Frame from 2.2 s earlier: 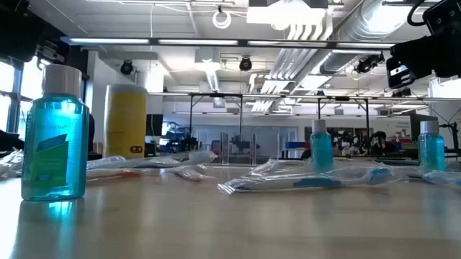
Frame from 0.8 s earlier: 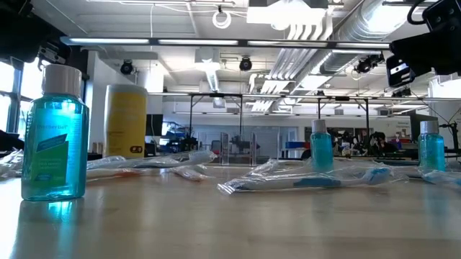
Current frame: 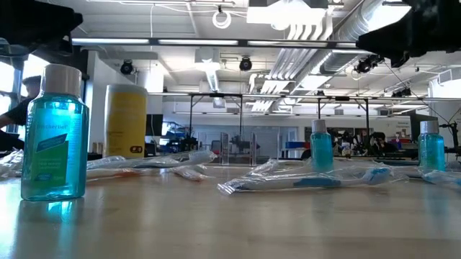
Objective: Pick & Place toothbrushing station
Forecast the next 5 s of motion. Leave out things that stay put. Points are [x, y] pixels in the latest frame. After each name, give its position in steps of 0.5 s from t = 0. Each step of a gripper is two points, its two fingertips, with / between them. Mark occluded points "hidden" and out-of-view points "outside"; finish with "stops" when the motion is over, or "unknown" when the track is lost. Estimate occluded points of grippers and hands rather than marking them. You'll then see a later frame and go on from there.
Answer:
small blue mouthwash bottle: [431, 149] [431, 149] [431, 149] [431, 149] [431, 149] [430, 149] [430, 149] [428, 148] [415, 131] [360, 108] [296, 85]
robot's left gripper: [81, 15]/[72, 10] [88, 5]/outside [90, 8]/[80, 1] [90, 20]/[79, 14] [90, 24]/[78, 18] stops
robot's right gripper: [356, 39]/[354, 44] [379, 49]/[379, 59] [420, 76]/[429, 83] [423, 96]/[433, 97] [427, 124]/[436, 123] [422, 126]/[431, 125] [439, 161]/[445, 158] [433, 162]/[435, 160] [423, 145]/[425, 144] [348, 71]/[350, 72] [285, 66]/[286, 67]

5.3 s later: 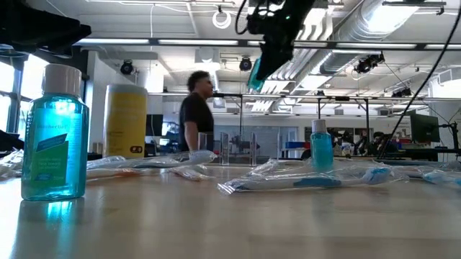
small blue mouthwash bottle: [258, 71] [248, 91] [238, 111] [231, 122] [231, 128] [231, 130] [230, 130] [230, 130] [231, 132] [232, 138] [232, 141]
robot's right gripper: [256, 82]/[257, 83] [234, 110]/[236, 110] [238, 124]/[240, 125] [234, 136]/[236, 136] [236, 137]/[238, 137] [236, 136]/[237, 136] [234, 137]/[235, 137] [235, 138]/[237, 139] [234, 138]/[236, 139] [233, 153]/[234, 153] [232, 152]/[235, 153]

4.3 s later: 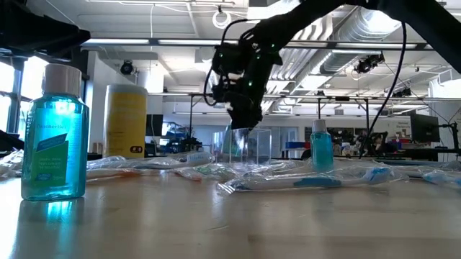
small blue mouthwash bottle: [231, 136] [232, 140] [232, 142] [235, 143] [238, 144] stops
clear plastic organizer: [242, 147] [245, 147] [251, 147] [253, 147] [255, 147] stops
wrapped blue toothbrush: [52, 163] [52, 163] [52, 163] [52, 163] [52, 163] [52, 163] [52, 163] [52, 163] [53, 164] [60, 164] [90, 151]
robot's left gripper: [89, 33]/[77, 29] [88, 33]/[77, 29] [88, 33]/[76, 28] [88, 33]/[76, 28] [88, 33]/[76, 28] [96, 51]/[89, 45] [94, 72]/[89, 67] [91, 126]/[98, 123] [93, 158]/[101, 158] [94, 170]/[98, 171] [114, 144]/[114, 144]
robot's right gripper: [233, 148]/[235, 148] [232, 154]/[235, 154] [238, 151]/[240, 150] [242, 147]/[245, 146] [242, 104]/[245, 105] [287, 68]/[288, 72] [313, 94]/[315, 92] [317, 105]/[319, 102] [327, 116]/[328, 112] [326, 116]/[328, 112] [334, 99]/[337, 92]

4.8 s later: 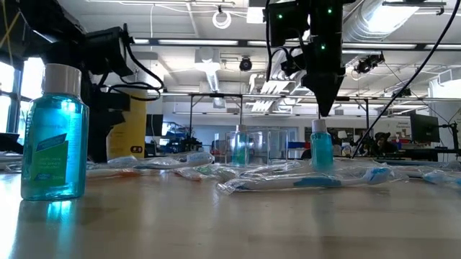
wrapped blue toothbrush: [69, 164] [121, 130] [172, 96] [223, 63] [236, 77] [238, 99] [236, 117] [233, 128] [234, 131] stops
robot's left gripper: [99, 166]/[99, 166] [145, 103]/[145, 103] [199, 36]/[199, 36] [229, 52]/[229, 52] [239, 67]/[239, 67] [242, 89]/[242, 89] [241, 102]/[241, 102] [238, 117]/[238, 117] [238, 120]/[237, 119] [237, 110]/[237, 107] [222, 100]/[221, 94]
robot's right gripper: [328, 114]/[331, 110] [329, 68]/[335, 62] [344, 65]/[351, 59] [341, 66]/[349, 61] [343, 73]/[351, 68] [346, 80]/[354, 75] [346, 81]/[354, 75] [346, 80]/[354, 75] [345, 80]/[354, 74] [345, 80]/[354, 74] [353, 109]/[356, 102]

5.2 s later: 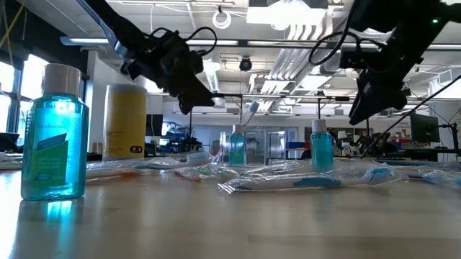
wrapped purple toothbrush: [359, 164] [359, 164] [359, 164] [355, 158] [335, 128] [314, 99] [296, 78] [280, 63] [273, 90] [272, 101] [272, 103]
robot's left gripper: [213, 105]/[211, 97] [215, 89]/[211, 81] [211, 87]/[206, 77] [209, 83]/[202, 71] [194, 84]/[184, 71] [191, 89]/[180, 77] [200, 85]/[190, 74] [214, 75]/[205, 64] stops
robot's right gripper: [352, 125]/[351, 119] [350, 132]/[349, 131] [360, 158]/[358, 156] [364, 175]/[361, 172] [355, 169]/[354, 169] [335, 135]/[335, 135] [282, 26]/[282, 27] [273, 60]/[272, 61] [267, 101]/[267, 101] [268, 107]/[268, 108] [268, 110]/[268, 112]

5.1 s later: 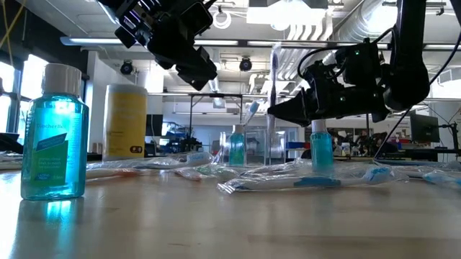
wrapped purple toothbrush: [272, 104] [276, 113] [279, 122] [281, 128] stops
small blue mouthwash bottle: [321, 148] [321, 148] [321, 148] [321, 148] [321, 148] [321, 148] [321, 148] [309, 122] [293, 89] [264, 66] [253, 106]
robot's left gripper: [213, 76]/[203, 65] [213, 76]/[203, 65] [214, 78]/[205, 68] [208, 84]/[199, 74] [214, 82]/[204, 73] [215, 83]/[206, 74] [214, 84]/[205, 75] [214, 84]/[205, 75] [213, 84]/[205, 75] [207, 89]/[199, 80] [200, 95]/[191, 86]
robot's right gripper: [268, 111]/[268, 113] [268, 107]/[268, 111] [271, 73]/[270, 78] [305, 41]/[297, 50] [335, 78]/[326, 87] [322, 120]/[317, 124] [311, 129]/[309, 129] [314, 133]/[312, 133] [301, 93]/[299, 94] [259, 49]/[259, 52] [248, 91]/[251, 92]

